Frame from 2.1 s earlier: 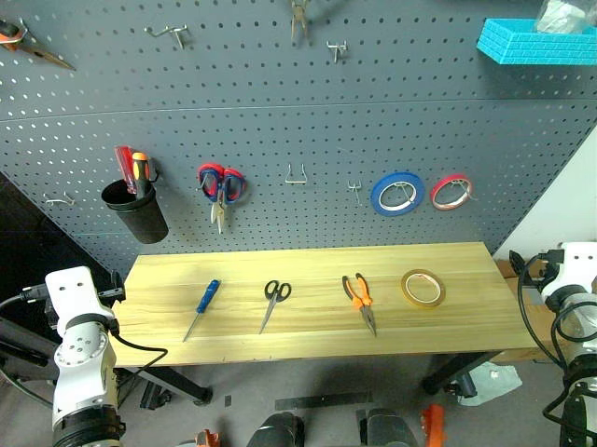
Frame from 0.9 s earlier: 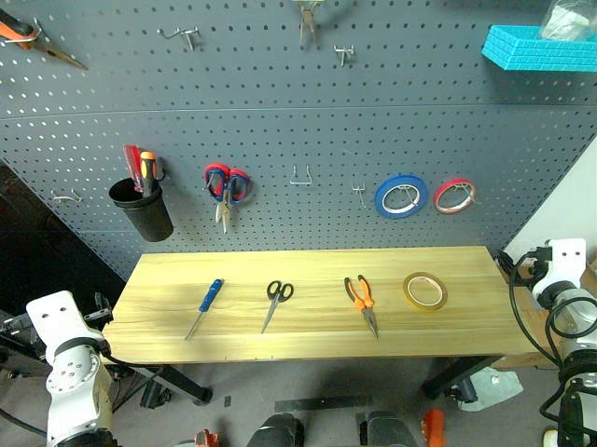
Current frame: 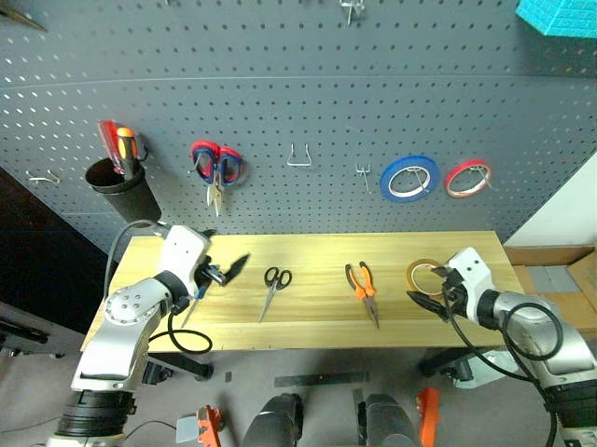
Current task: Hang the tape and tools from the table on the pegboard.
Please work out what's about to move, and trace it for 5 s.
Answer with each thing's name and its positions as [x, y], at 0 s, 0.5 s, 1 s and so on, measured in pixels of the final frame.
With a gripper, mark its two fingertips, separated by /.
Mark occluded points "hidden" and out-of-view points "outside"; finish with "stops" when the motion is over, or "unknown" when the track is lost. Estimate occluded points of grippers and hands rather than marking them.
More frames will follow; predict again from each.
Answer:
yellow tape roll: [427, 278] [427, 258] [425, 250] [422, 250] [399, 237] [374, 198] [365, 158] [352, 156] [342, 152] [335, 152] [330, 152]
orange and black pliers: [363, 291] [360, 274] [356, 269] [354, 268] [354, 267] [353, 266] [353, 266] [352, 266] [349, 264] [344, 263] [339, 260]
small black scissors: [274, 287] [266, 274] [261, 271] [260, 270] [259, 268] [258, 267] [257, 267] [256, 267] [254, 267] [250, 269] [247, 270]
blue screwdriver: [199, 293] hidden hidden hidden hidden [174, 284] [173, 283] [172, 284] [167, 285] [164, 288] [160, 290]
left gripper: [215, 231]/[250, 254] [304, 246]/[313, 289] [308, 243]/[312, 286] [296, 243]/[304, 285] [282, 233]/[294, 273] [277, 219]/[292, 259] [277, 210]/[294, 251] [267, 221]/[283, 262] [248, 247]/[257, 289] stops
right gripper: [407, 292]/[432, 269] [406, 280]/[432, 258] [407, 266]/[432, 247] [409, 264]/[425, 252] [388, 261]/[395, 251] [361, 232]/[365, 221] [352, 194]/[359, 179] [343, 213]/[357, 193] [333, 254]/[358, 237] [333, 260]/[353, 246] [330, 259]/[344, 250]

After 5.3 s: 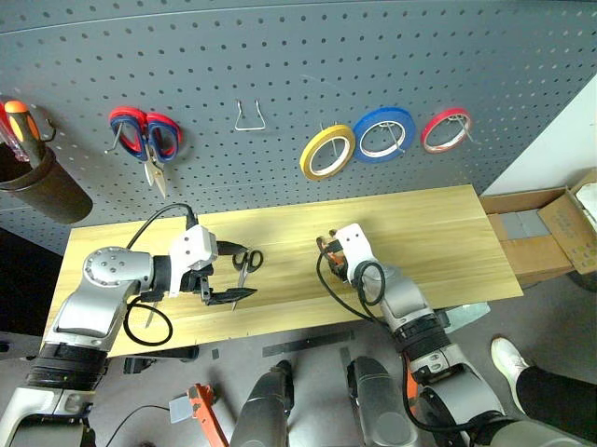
yellow tape roll: [327, 152] [327, 153] hidden [324, 153] [326, 152] hidden [334, 149] [335, 149] [336, 148] [338, 147] [341, 147]
orange and black pliers: [336, 259] [329, 236] [293, 146] [248, 58] [209, 11] [217, 45] [225, 71] [232, 82] [240, 86] [249, 90] [254, 90]
blue screwdriver: [159, 291] [158, 292] [156, 292] [156, 290] [158, 286] [161, 281] [162, 281] [162, 280] [163, 278] [163, 276] [165, 273]
left gripper: [248, 249]/[257, 291] [221, 233]/[243, 268] [204, 223]/[234, 250] [201, 207]/[234, 233] [210, 193]/[243, 219] [212, 186]/[247, 212] [207, 176]/[243, 202] [207, 187]/[244, 210] [210, 227]/[249, 244] [213, 268]/[254, 278] [219, 279]/[256, 283]
right gripper: [328, 258]/[339, 251] [322, 244]/[333, 237] [285, 168]/[303, 160] [233, 84]/[259, 78] [188, 33]/[217, 29] [203, 66]/[229, 64] [218, 97]/[241, 91] [237, 133]/[257, 121] [271, 194]/[287, 170] [305, 255]/[316, 220] [318, 291]/[327, 248]

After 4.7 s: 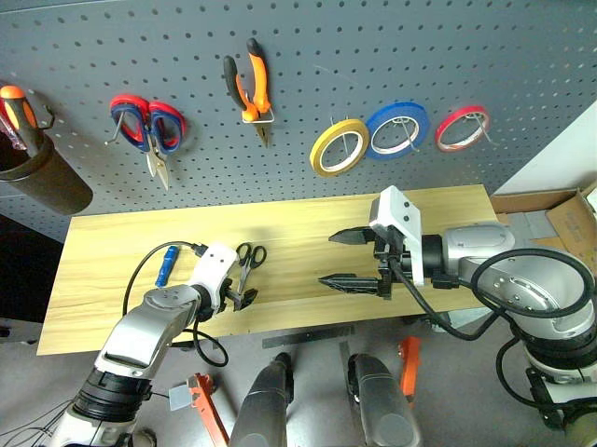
yellow tape roll: [339, 147] [342, 146] [342, 146] [342, 146] [346, 147] [346, 147] [346, 147] [349, 147] [352, 148] stops
orange and black pliers: [252, 91] [255, 89] [256, 89] [256, 89] [260, 89] [260, 89] [260, 89] [264, 89] [269, 89] stops
small black scissors: [247, 265] [249, 264] [249, 264] [250, 262] [203, 220] [184, 177] [135, 141] [139, 150] [147, 152] [154, 150] [157, 139]
blue screwdriver: [163, 276] [166, 272] [166, 272] [166, 272] hidden [167, 272] [167, 272] [169, 271] [171, 271] [173, 270] [174, 267]
left gripper: [215, 284]/[257, 291] [222, 276]/[256, 277] [225, 278]/[256, 280] [239, 271]/[246, 274] [196, 234]/[205, 236] [175, 195]/[187, 197] [132, 166]/[145, 169] [136, 174]/[148, 177] [144, 176]/[157, 179] [148, 178]/[167, 181] [136, 196]/[181, 201]
right gripper: [318, 279]/[328, 239] [318, 298]/[326, 254] [317, 308]/[324, 264] [318, 310]/[324, 266] [308, 262]/[317, 213] [305, 234]/[317, 182] [312, 231]/[325, 182] [313, 232]/[325, 183] [313, 231]/[325, 183] [312, 228]/[324, 179] [308, 218]/[324, 171]

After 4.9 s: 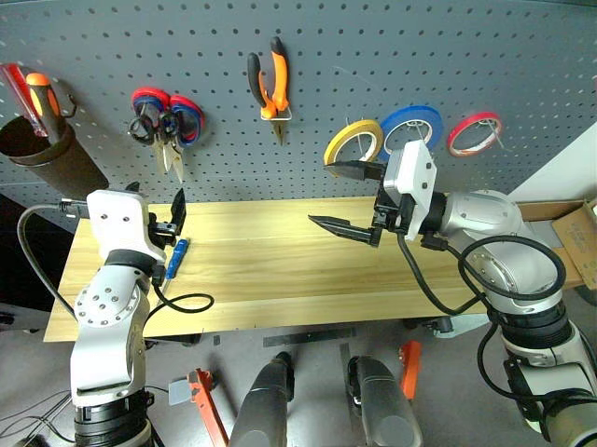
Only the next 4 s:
yellow tape roll: [354, 147] [354, 147] [341, 146] [340, 146] [342, 146] [355, 149] [354, 153] [352, 156] [349, 159]
orange and black pliers: [271, 88] [271, 88] [256, 89] [255, 89] [257, 89] [277, 91] [278, 97] [276, 101] [274, 105]
small black scissors: [157, 139] [160, 138] [146, 141] [145, 140] [146, 140] [169, 134] [171, 138] [173, 142] [174, 146]
blue screwdriver: [174, 267] [174, 267] [165, 272] [161, 274] [151, 244] [26, 107] hidden hidden hidden
left gripper: [137, 183]/[182, 188] [133, 250]/[175, 251] [146, 264]/[186, 267] [158, 266]/[169, 269] [146, 239]/[160, 240] [21, 108]/[39, 112] [30, 81]/[59, 78] [67, 86]/[115, 87] [104, 91]/[171, 96]
right gripper: [308, 216]/[323, 167] [309, 225]/[329, 190] [298, 229]/[323, 203] [295, 224]/[320, 196] [300, 226]/[322, 194] [294, 219]/[307, 172] [295, 215]/[310, 169] [300, 211]/[316, 166] [304, 208]/[322, 163]

